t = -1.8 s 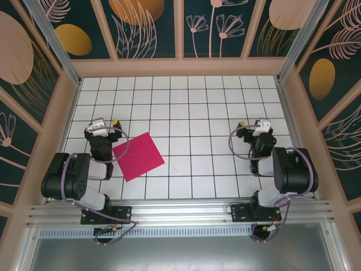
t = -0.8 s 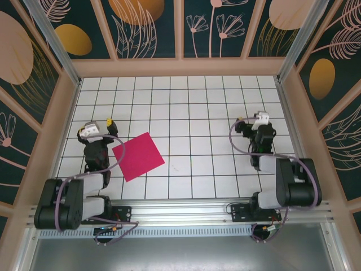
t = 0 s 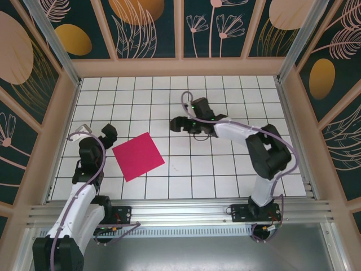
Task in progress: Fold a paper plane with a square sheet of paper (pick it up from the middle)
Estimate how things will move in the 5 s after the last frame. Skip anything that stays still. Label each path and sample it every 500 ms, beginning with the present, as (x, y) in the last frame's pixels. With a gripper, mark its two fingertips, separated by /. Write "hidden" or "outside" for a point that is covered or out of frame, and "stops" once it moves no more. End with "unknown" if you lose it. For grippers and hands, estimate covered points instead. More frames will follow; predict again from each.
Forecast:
red square sheet of paper: (138, 156) (138, 156) (137, 158) (156, 154) (189, 151) (197, 151) stops
robot's left gripper: (93, 137)/(108, 126) (93, 147)/(107, 134) (91, 146)/(105, 133) (100, 145)/(114, 133) (118, 142)/(131, 134) (145, 143)/(160, 138) (152, 143)/(168, 140) (145, 132)/(162, 128) (143, 133)/(161, 129) (149, 136)/(166, 132) (149, 135)/(166, 132)
robot's right gripper: (172, 127)/(184, 128) (139, 137)/(151, 135) (132, 149)/(145, 146) (151, 144)/(164, 143) (193, 142)/(207, 143) (189, 137)/(202, 140) (192, 136)/(205, 140) (194, 122)/(213, 125) (198, 139)/(215, 142) (191, 143)/(209, 145) (191, 146)/(209, 147)

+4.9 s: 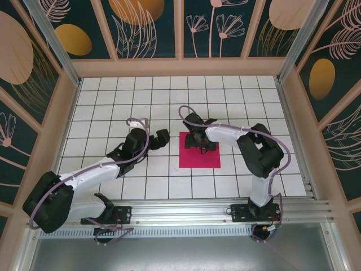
red square sheet of paper: (200, 150) (199, 150) (198, 150) (197, 150) (197, 150) (197, 149) (197, 149) (196, 148) (190, 137) (187, 137) (186, 142)
robot's right gripper: (191, 146)/(209, 147) (190, 146)/(208, 145) (190, 145)/(209, 145) (190, 146)/(209, 146) (190, 145)/(208, 146) (187, 147)/(206, 147) (189, 148)/(205, 146) (192, 146)/(200, 146) (188, 131)/(192, 132) (183, 134)/(187, 136) (186, 141)/(190, 143)

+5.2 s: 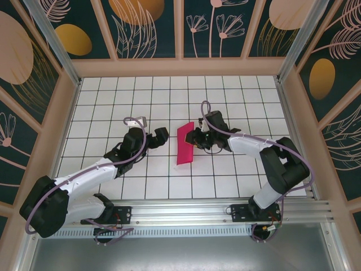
red square sheet of paper: (186, 144) (186, 146) (186, 149) (187, 151) stops
robot's left gripper: (148, 134)/(165, 130) (143, 132)/(159, 126) (147, 137)/(164, 132) (151, 137)/(167, 133) (153, 137)/(169, 133) (154, 138)/(170, 133) (154, 138)/(170, 134) (154, 138)/(170, 134) (154, 138)/(170, 134) (155, 138)/(171, 134) (158, 138)/(172, 135)
robot's right gripper: (185, 140)/(189, 142) (180, 138)/(184, 140) (186, 147)/(191, 149) (189, 147)/(199, 151) (194, 146)/(206, 150) (193, 146)/(206, 150) stops

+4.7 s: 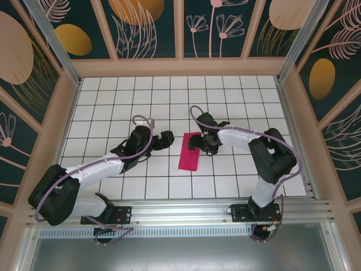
robot's left gripper: (156, 138)/(171, 135) (160, 138)/(172, 136) (174, 141)/(175, 140) (184, 142)/(184, 142) (184, 146)/(184, 146) stops
robot's right gripper: (192, 148)/(206, 150) (192, 149)/(207, 150) (192, 149)/(207, 151) (192, 149)/(207, 151) (192, 149)/(207, 151) (192, 149)/(207, 151) (194, 140)/(209, 143) (194, 144)/(196, 144) (197, 153)/(199, 154) (199, 153)/(201, 154) (197, 160)/(199, 160)

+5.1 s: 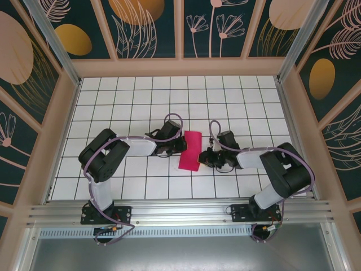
robot's right gripper: (198, 160)/(199, 161) (196, 158)/(197, 159) (195, 164)/(197, 165) (194, 167)/(195, 168) (193, 162)/(194, 163) (196, 169)/(197, 170) (197, 152)/(199, 152) (197, 156)/(199, 156) (197, 148)/(198, 149) (197, 148)/(199, 149) (196, 144)/(198, 145)

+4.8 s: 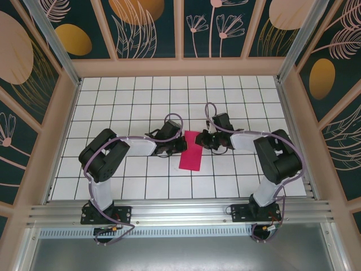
robot's right gripper: (195, 142)/(197, 143) (197, 142)/(199, 143) (199, 139)/(200, 140) (198, 132)/(200, 133) (200, 134)/(201, 135) (200, 133)/(201, 134) (201, 131)/(202, 132) (197, 139)/(199, 140) (199, 143)/(201, 144) (199, 154)/(200, 154) (195, 159)/(197, 160)

